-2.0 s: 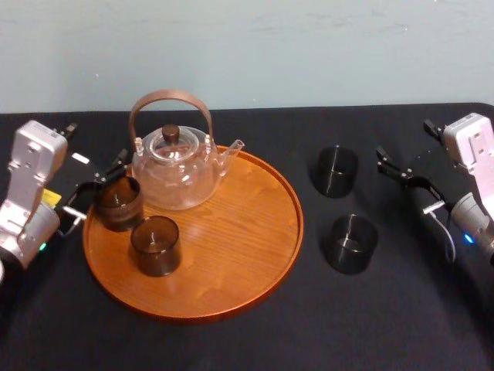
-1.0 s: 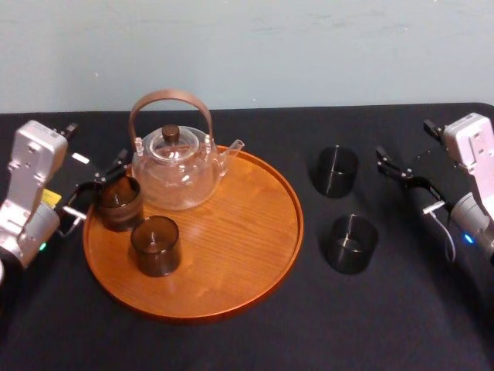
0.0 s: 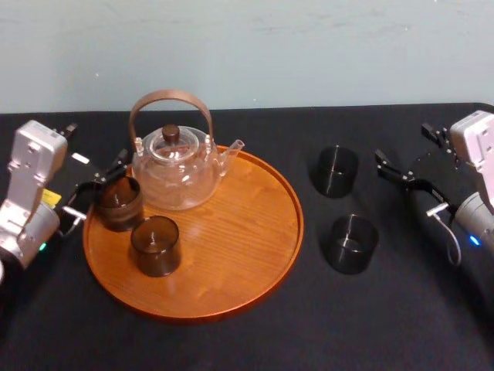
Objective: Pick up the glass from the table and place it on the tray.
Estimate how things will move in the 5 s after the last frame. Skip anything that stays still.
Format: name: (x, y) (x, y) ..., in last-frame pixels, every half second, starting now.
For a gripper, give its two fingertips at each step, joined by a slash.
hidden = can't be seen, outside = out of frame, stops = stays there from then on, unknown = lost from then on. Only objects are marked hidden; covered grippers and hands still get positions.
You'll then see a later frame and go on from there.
smoky brown glass cup: (350, 244) (350, 244) (350, 244) (350, 244) (350, 244) (350, 244) (350, 244) (350, 244) (350, 243) (350, 235) (349, 214)
robot's right gripper: (380, 151)/(423, 128) (383, 175)/(424, 151) (382, 221)/(418, 190) (380, 250)/(410, 217) (369, 260)/(397, 227) (356, 259)/(383, 228) (342, 254)/(369, 224) (332, 247)/(359, 216) (334, 245)/(358, 218) (334, 246)/(359, 218) (333, 223)/(357, 194)

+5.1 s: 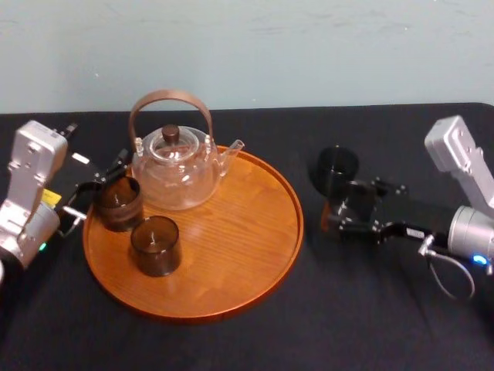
smoky brown glass cup: (349, 210) (313, 179) (273, 185) (256, 213) (240, 242) (235, 258) stops
robot's right gripper: (331, 215)/(355, 186) (293, 183)/(318, 152) (254, 189)/(278, 157) (230, 220)/(252, 186) (220, 249)/(239, 214) (217, 267)/(235, 231) (217, 267)/(236, 232) (219, 267)/(238, 232) (219, 270)/(239, 231) (229, 265)/(249, 226) (274, 263)/(293, 222)

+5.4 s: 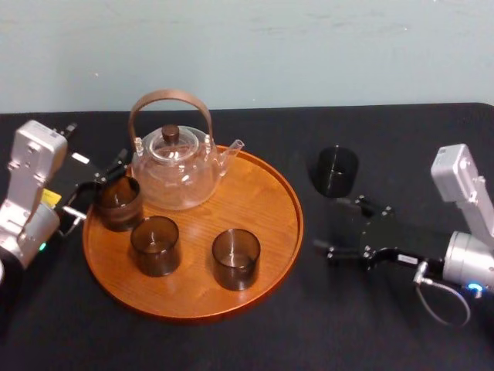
smoky brown glass cup: (336, 172) (336, 172) (336, 172) (336, 172) (336, 172) (336, 172) (336, 171) (337, 171) (337, 167) (331, 152) (307, 147)
robot's right gripper: (315, 241)/(338, 204) (345, 202)/(377, 177) (350, 193)/(384, 174) (341, 187)/(374, 170) (332, 181)/(365, 164) (325, 175)/(358, 157) (319, 172)/(351, 155) (321, 171)/(350, 155) (321, 171)/(350, 155) (317, 149)/(346, 130) (286, 150)/(312, 125)

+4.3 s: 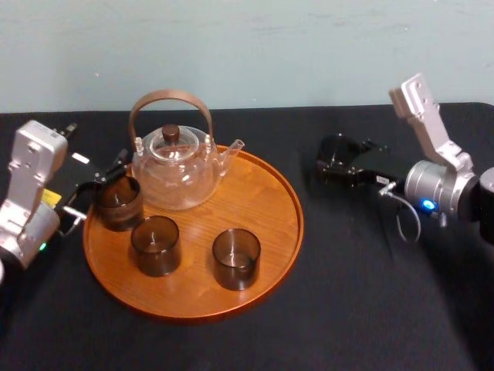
smoky brown glass cup: (338, 161) (320, 140) (289, 157) (262, 175) (259, 189) (258, 195) stops
robot's right gripper: (321, 162)/(349, 144) (302, 144)/(330, 121) (262, 161)/(286, 135) (246, 182)/(268, 154) (243, 196)/(264, 169) (243, 204)/(264, 177) (244, 204)/(265, 178) (244, 208)/(267, 178) (245, 205)/(269, 175) (265, 206)/(288, 174) (304, 204)/(327, 170)

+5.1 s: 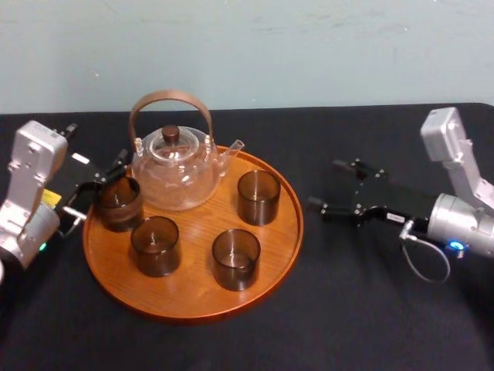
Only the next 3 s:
robot's right gripper: (310, 197)/(335, 165) (350, 146)/(387, 126) (356, 150)/(395, 134) (354, 154)/(393, 137) stops

